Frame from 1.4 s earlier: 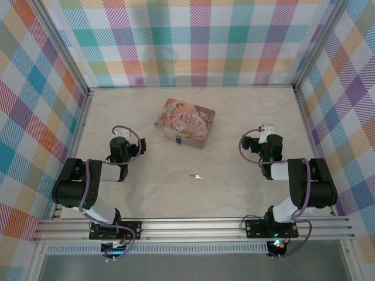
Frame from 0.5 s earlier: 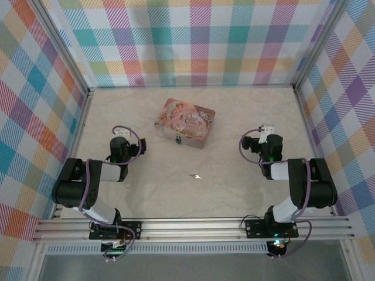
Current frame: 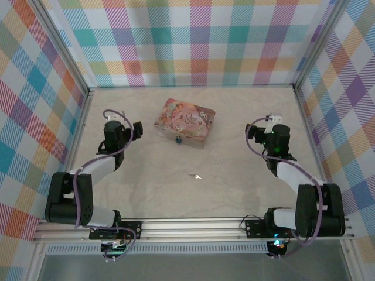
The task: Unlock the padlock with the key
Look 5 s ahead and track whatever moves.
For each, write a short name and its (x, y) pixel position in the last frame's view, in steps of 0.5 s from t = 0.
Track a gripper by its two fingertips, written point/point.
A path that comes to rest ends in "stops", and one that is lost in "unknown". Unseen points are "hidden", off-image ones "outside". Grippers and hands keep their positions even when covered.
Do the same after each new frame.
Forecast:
pink illustrated tin box: (185, 123) (188, 125) (192, 127) (194, 129) (193, 133) stops
small blue padlock: (179, 140) (185, 142) (192, 144) (196, 147) (192, 151) (192, 153) (194, 153) (193, 153) hidden hidden hidden
robot's left gripper: (116, 126)/(136, 123) (144, 113)/(157, 107) (163, 122)/(175, 118) (168, 134)/(180, 130) (166, 139)/(179, 135) (150, 136)/(166, 130) (151, 153)/(162, 146) (146, 178)/(156, 172) (145, 181)/(157, 174) stops
robot's right gripper: (251, 124)/(271, 126) (240, 122)/(252, 130) (223, 128)/(233, 135) (211, 125)/(221, 130) (209, 135)/(219, 140) (218, 132)/(232, 136) (215, 148)/(224, 149) (200, 177)/(207, 175) (192, 175)/(199, 171) stops

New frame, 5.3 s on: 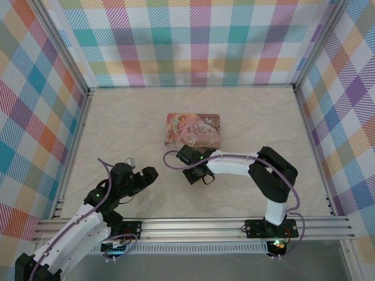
robot's left gripper: (146, 181)/(156, 173) (147, 180)/(158, 172) (164, 151)/(174, 144) (182, 140)/(190, 135) (196, 141)/(204, 137) (199, 139)/(204, 135) (200, 138)/(204, 136) (200, 137)/(201, 137) (196, 138)/(196, 138) (186, 140)/(186, 140) (191, 141)/(192, 141)
robot's right gripper: (193, 174)/(193, 174) (194, 173)/(194, 172) (200, 157)/(200, 157) (206, 147)/(206, 147) (204, 144)/(204, 143) (205, 142)/(205, 142) (203, 143)/(203, 142) (202, 142)/(203, 142) (201, 150)/(213, 140) (206, 147)/(226, 141) (204, 144)/(214, 144)

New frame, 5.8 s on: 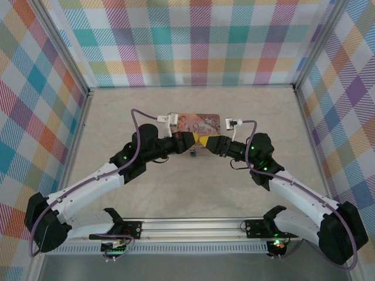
robot's left gripper: (198, 136)/(198, 136) (198, 136)/(198, 136) (199, 135)/(199, 135) (199, 136)/(199, 136) (196, 135)/(198, 135) (200, 137)/(200, 137) (200, 137)/(200, 137) (200, 136)/(200, 136) (200, 136)/(200, 136) (195, 137)/(201, 136) (167, 149)/(182, 145)
robot's right gripper: (201, 138)/(203, 138) (201, 139)/(202, 138) (201, 139)/(201, 139) (201, 138)/(201, 138) (203, 139)/(203, 139) (203, 141)/(204, 140) (203, 139)/(204, 139) (202, 140)/(203, 139) (202, 140)/(202, 140) (204, 142)/(204, 142) (221, 141)/(221, 141)

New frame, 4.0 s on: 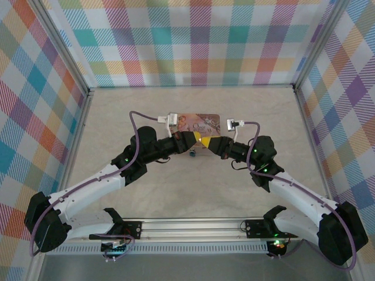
robot's left gripper: (200, 136)/(200, 136) (194, 137)/(200, 136) (166, 149)/(182, 145) (152, 142)/(169, 134) (163, 130)/(179, 122) (168, 129)/(183, 122) (165, 135)/(181, 127) (160, 148)/(176, 144) (173, 164)/(189, 166) (185, 161)/(201, 167) (196, 160)/(209, 167)
robot's right gripper: (202, 140)/(202, 140) (204, 142)/(204, 142) (221, 141)/(221, 141) (236, 133)/(237, 133) (229, 123)/(230, 123) (223, 132)/(223, 132) (225, 140)/(226, 140) (230, 133)/(230, 133) (222, 118)/(222, 118) (218, 118)/(218, 118) (216, 119)/(216, 119)

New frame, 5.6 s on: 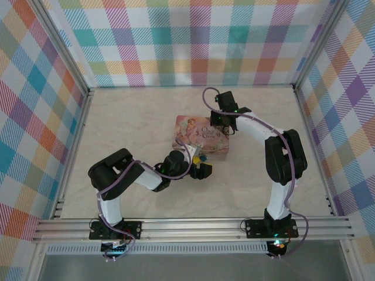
pink illustrated tin box: (202, 138) (203, 137) (203, 137) (203, 137) (202, 137) (202, 137) (201, 138) (200, 137) (202, 134) (202, 132) (200, 129)
robot's left gripper: (201, 159)/(213, 166) (205, 159)/(215, 164) (204, 159)/(212, 162) (203, 160)/(208, 161) (201, 159)/(205, 160) (202, 159)/(203, 159) (198, 160)/(199, 160) (196, 159)/(197, 159) (200, 155)/(201, 155) (200, 152)/(201, 152) (199, 149)/(200, 149)
robot's right gripper: (216, 118)/(216, 118) (216, 119)/(217, 119) (217, 120)/(217, 120) (217, 120)/(218, 120) (217, 121)/(217, 121) (218, 121)/(218, 121) (220, 119)/(220, 119) (225, 126)/(225, 126) (225, 140)/(225, 139) (224, 145)/(224, 145) (221, 150)/(221, 150)

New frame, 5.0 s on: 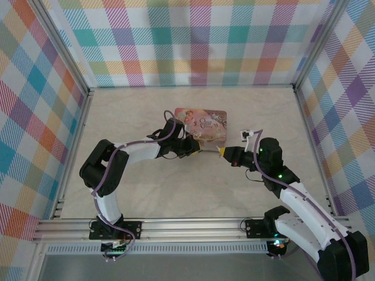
small silver keys: (219, 151) (219, 153) (216, 156) (213, 156) (211, 155) (209, 154) (207, 152) (207, 151) (207, 150) (207, 148) (206, 146)
robot's left gripper: (199, 149)/(200, 149) (201, 147)/(201, 147) (203, 146)/(203, 145) (203, 145)/(204, 144) (203, 146)/(204, 145) (204, 145)/(204, 145) (204, 145)/(204, 145) (204, 145)/(205, 144) (204, 144)/(205, 144) (205, 143)/(205, 142) (204, 141)/(204, 140)
robot's right gripper: (221, 150)/(221, 150) (221, 152)/(221, 152) (219, 156)/(219, 156) (216, 154)/(216, 154) (213, 153)/(213, 153) (210, 154)/(210, 154) (210, 152)/(210, 152) (210, 150)/(210, 150) (209, 149)/(209, 149) (209, 147)/(209, 147) (208, 145)/(208, 145)

